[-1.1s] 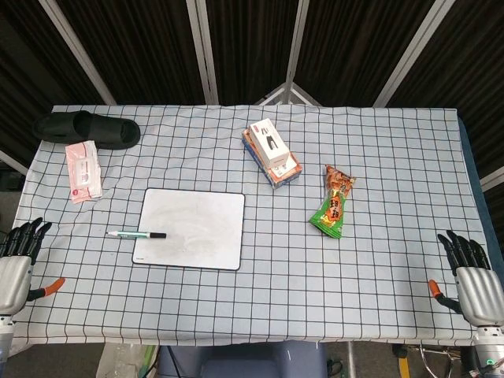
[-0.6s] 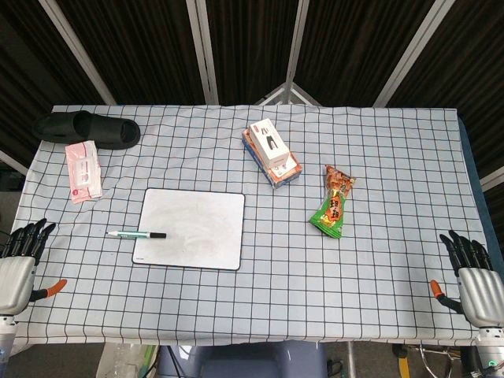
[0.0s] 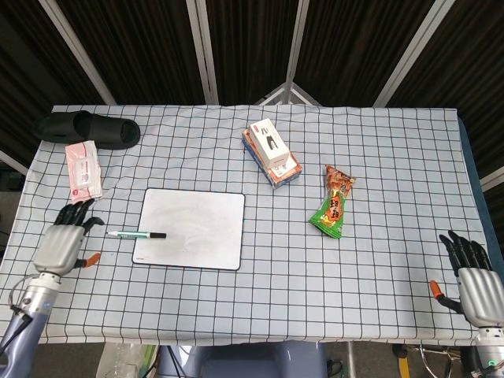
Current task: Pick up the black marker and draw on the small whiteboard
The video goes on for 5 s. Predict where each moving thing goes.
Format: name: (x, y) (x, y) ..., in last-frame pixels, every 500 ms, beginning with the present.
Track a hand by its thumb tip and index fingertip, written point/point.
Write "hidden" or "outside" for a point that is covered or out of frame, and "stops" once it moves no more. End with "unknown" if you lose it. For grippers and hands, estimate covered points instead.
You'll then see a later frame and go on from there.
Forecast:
black-capped marker: (137, 235) (137, 235) (137, 235) (137, 235) (152, 228) (178, 216) (202, 212) (211, 219) (212, 220) (207, 220) (194, 211)
left hand: (99, 255)/(103, 224) (131, 243)/(134, 224) (139, 242)/(142, 227) (143, 241)/(145, 230) (158, 233)/(159, 224) (182, 220)/(181, 210) (205, 216)/(203, 207) (213, 222)/(213, 214) (215, 224)/(214, 216) (211, 224)/(210, 216) (197, 214)/(196, 207)

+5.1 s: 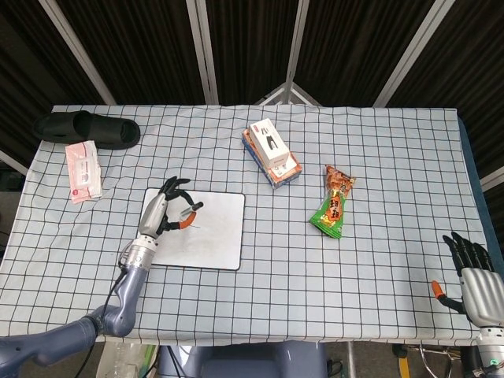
black-capped marker: (191, 209) (194, 213) (199, 217) (200, 218) (199, 219) (194, 223) (190, 224) (178, 224) (147, 235) (131, 239) (129, 238)
left hand: (194, 213)/(193, 205) (197, 217)/(195, 209) (203, 220)/(201, 213) (203, 221)/(202, 213) (202, 222)/(201, 214) (198, 225)/(196, 217) (194, 226)/(192, 218) (182, 228)/(182, 220) (153, 239)/(154, 231) (136, 245)/(136, 235) (129, 247)/(130, 229)

